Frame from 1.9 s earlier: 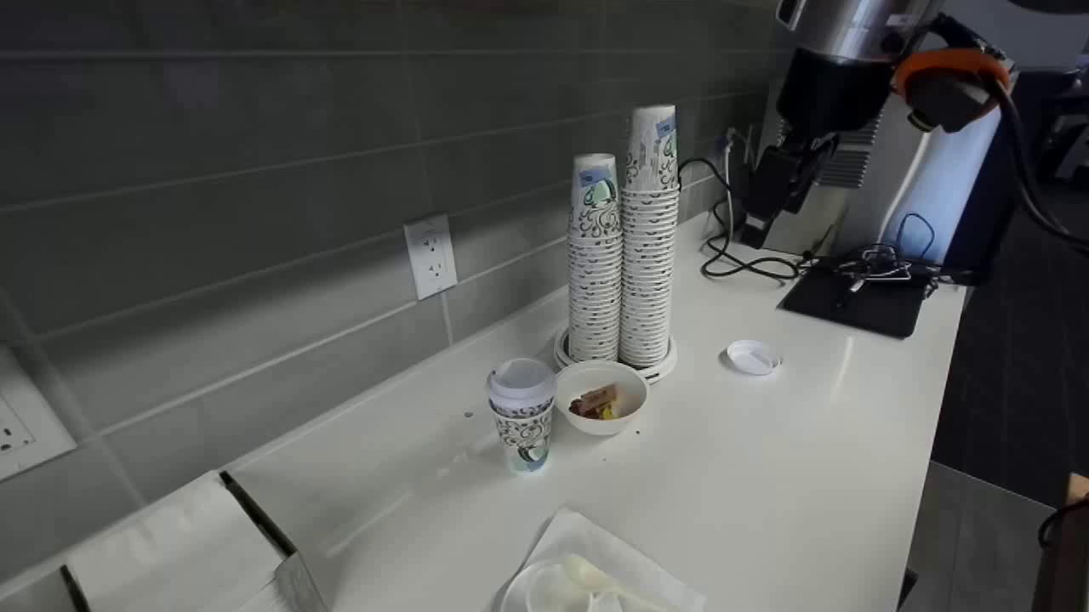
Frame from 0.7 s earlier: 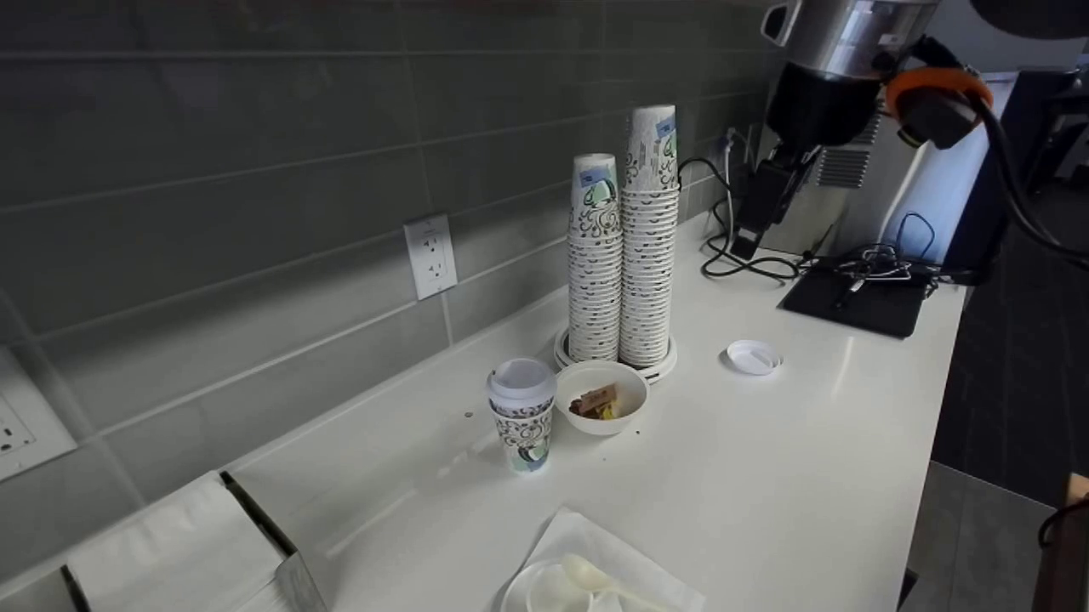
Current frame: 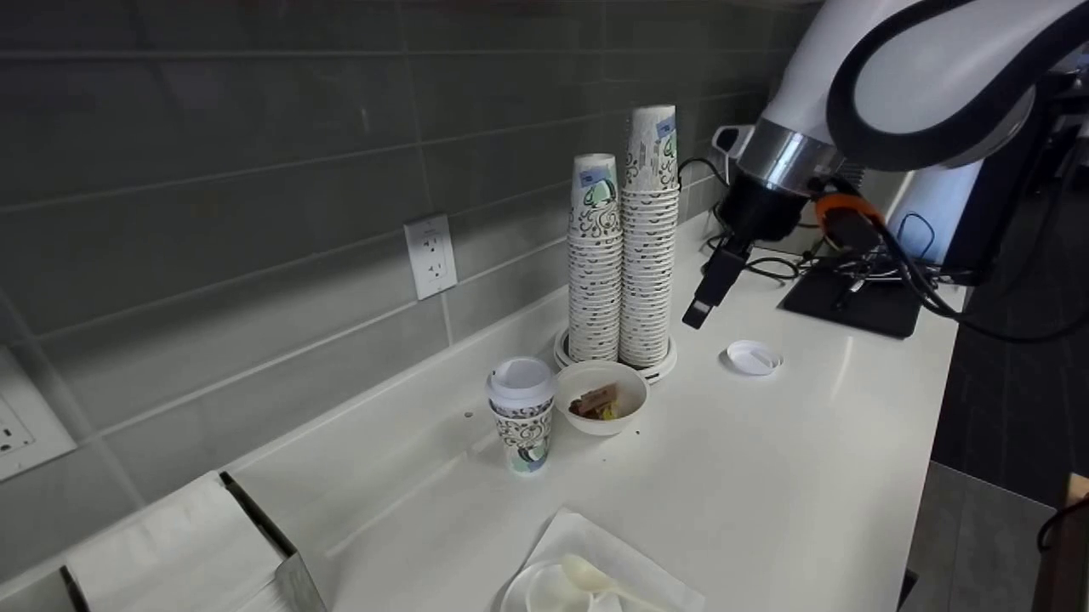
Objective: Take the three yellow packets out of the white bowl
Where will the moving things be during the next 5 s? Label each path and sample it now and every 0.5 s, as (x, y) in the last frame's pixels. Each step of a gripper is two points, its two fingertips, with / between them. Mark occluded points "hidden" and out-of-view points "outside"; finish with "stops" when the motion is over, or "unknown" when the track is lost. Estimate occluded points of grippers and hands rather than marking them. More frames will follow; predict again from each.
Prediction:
brown packet: (597, 398) (597, 398) (597, 398) (597, 398) (597, 398) (597, 400) (600, 401) (602, 400) (591, 396) (581, 389) (576, 381)
gripper: (704, 297)/(691, 324) (681, 339)/(670, 366) (666, 355)/(644, 378) (661, 368)/(634, 391) (658, 368)/(631, 391) (632, 370)/(604, 394) (623, 387)/(594, 410) (618, 399)/(594, 417) (606, 410)/(597, 417) (603, 410)/(596, 415) (596, 400)/(595, 400)

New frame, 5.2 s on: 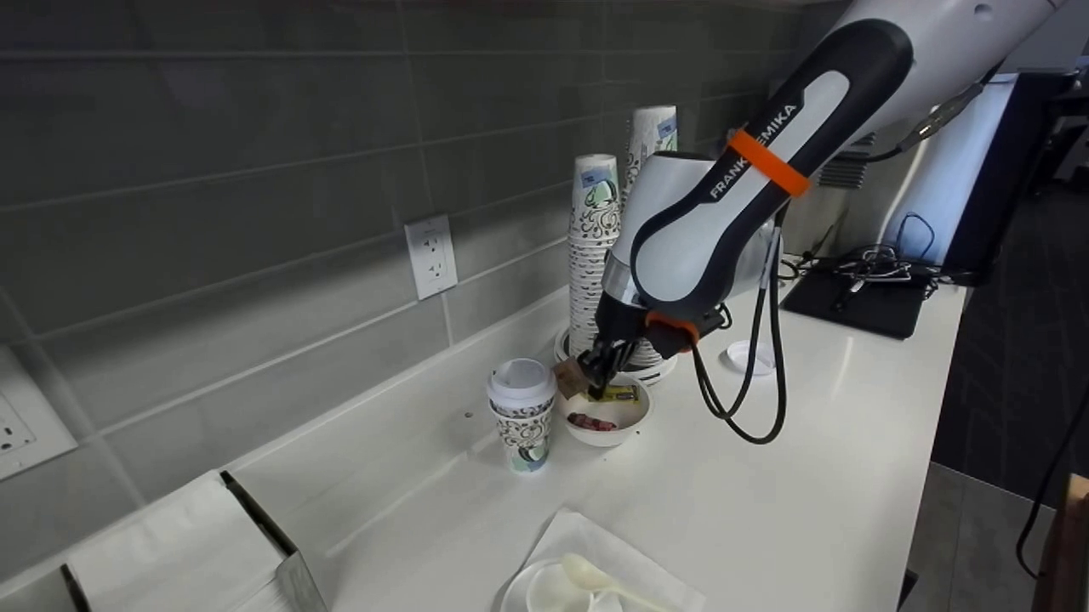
brown packet: (573, 377) (588, 381) (647, 339) (685, 355) (720, 380) (744, 396) stops
yellow packet: (614, 393) (637, 399) (693, 362) (731, 382) (765, 411) (790, 432) stops
gripper: (595, 396)/(595, 396) (611, 401)/(611, 402) (673, 362)/(672, 363) (747, 361)/(746, 362) (781, 369)/(780, 369) (767, 372)/(741, 380) (725, 351)/(677, 363) (666, 377)/(626, 396) (638, 366)/(607, 395) (621, 376)/(605, 412) (613, 393)/(608, 415)

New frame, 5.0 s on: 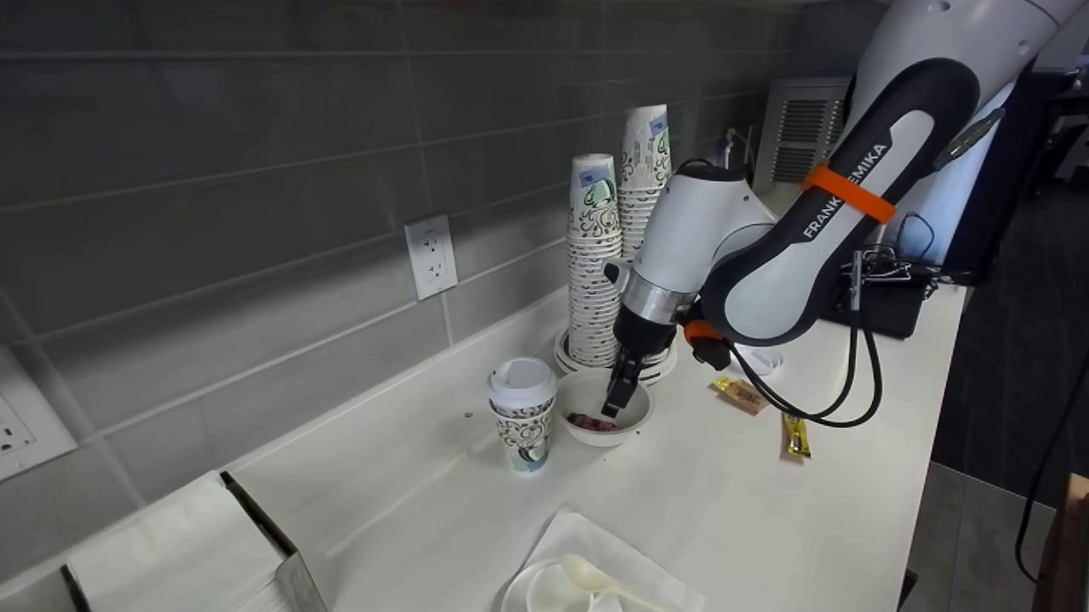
red packet: (590, 422) (590, 422) (590, 422) (589, 422) (580, 426) (575, 430) (572, 430) (572, 430) (571, 429) stops
gripper: (613, 393)/(608, 415) (611, 405)/(608, 419) (604, 407)/(601, 416) (591, 414)/(588, 421) (580, 415)/(576, 425) (572, 417)/(567, 430) (568, 416)/(563, 428) (562, 415)/(556, 426) (559, 419)/(556, 424) (556, 422)/(556, 422) (552, 413)/(552, 413)

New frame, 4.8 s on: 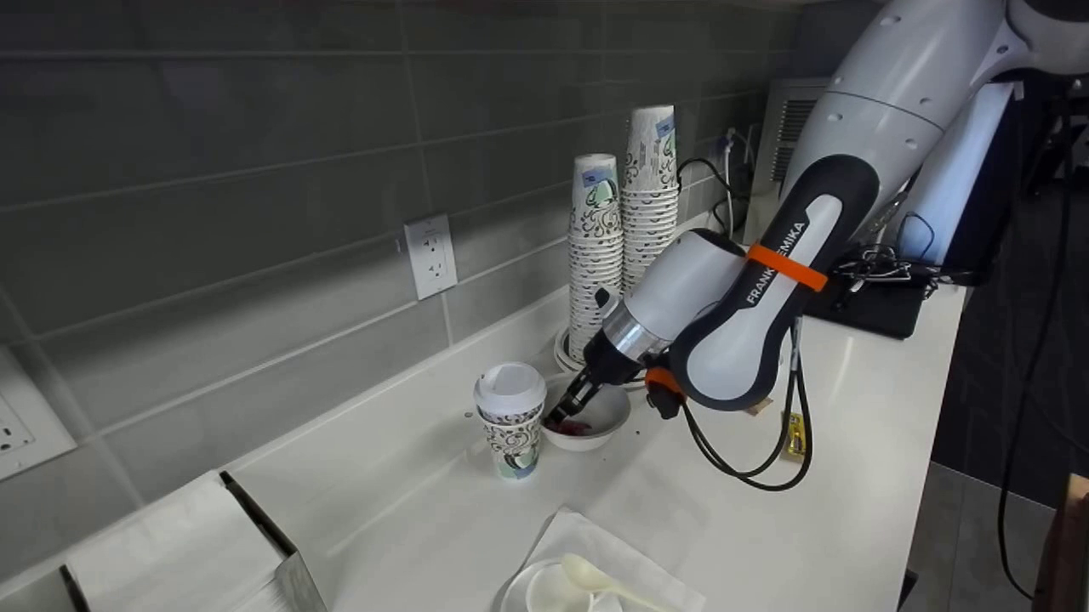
red packet: (568, 427) (568, 414) (601, 386) (611, 393) (607, 403) (606, 403) (598, 401) (587, 399) (578, 399) (576, 410) (573, 425)
white bowl: (584, 411) (584, 411) (583, 411) (569, 427) (560, 440) (556, 447) stops
patterned paper cup with lid: (512, 422) (512, 422) (512, 422) (491, 434) (473, 445) (463, 454) stops
gripper: (555, 419)/(554, 419) (553, 404)/(553, 404) (591, 365)/(591, 366) (600, 382)/(599, 383) (580, 406)/(580, 406) (589, 392)/(589, 392) (604, 381)/(604, 381) (584, 385)/(584, 386) (564, 383)/(564, 383) (561, 390)/(561, 391) (543, 398)/(543, 399)

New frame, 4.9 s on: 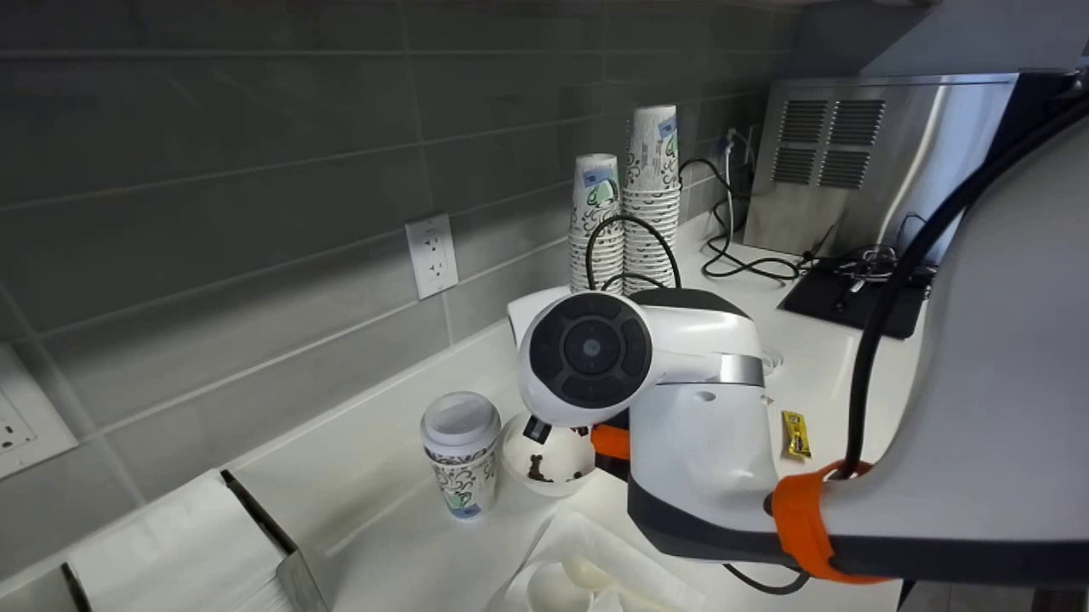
red packet: (573, 425) hidden (561, 411) (566, 399) (584, 386) (619, 384) (640, 371) (664, 361) (696, 359) (731, 375) (767, 382)
gripper: (549, 395)/(548, 396) (537, 405)/(537, 406) (540, 395)/(540, 395) (544, 380)/(544, 380) (569, 370)/(569, 371) (602, 368)/(602, 368) (615, 354)/(615, 355) (649, 346)/(649, 346) (683, 346)/(683, 346) (723, 366)/(723, 366) (764, 372)/(764, 372)

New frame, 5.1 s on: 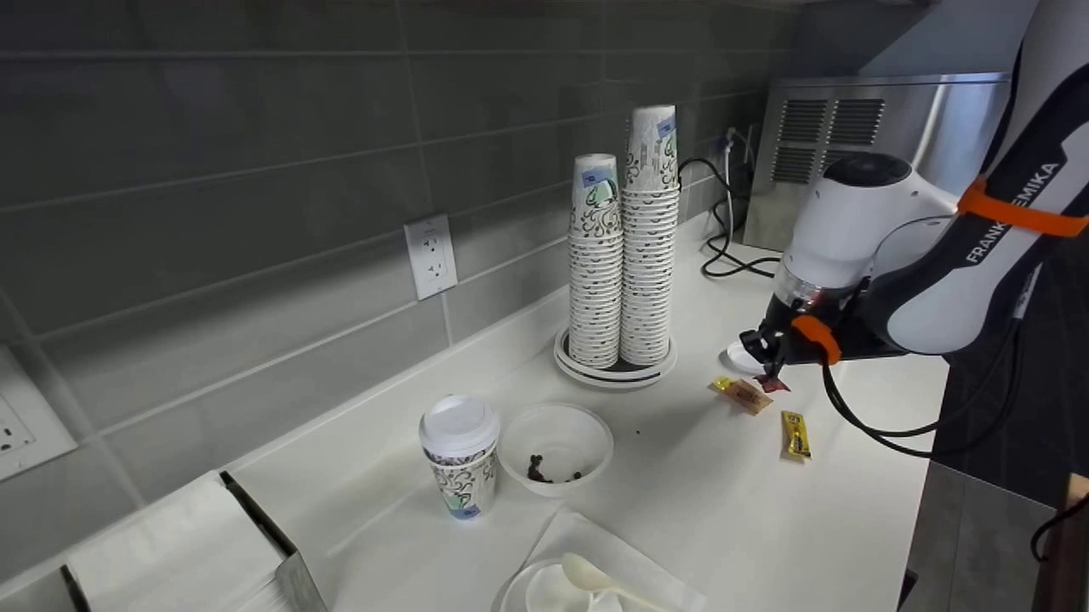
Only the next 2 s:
gripper: (768, 372)/(768, 372) (788, 371)/(774, 373) (788, 360)/(745, 364) (768, 381)/(712, 384) (767, 388)/(711, 390)

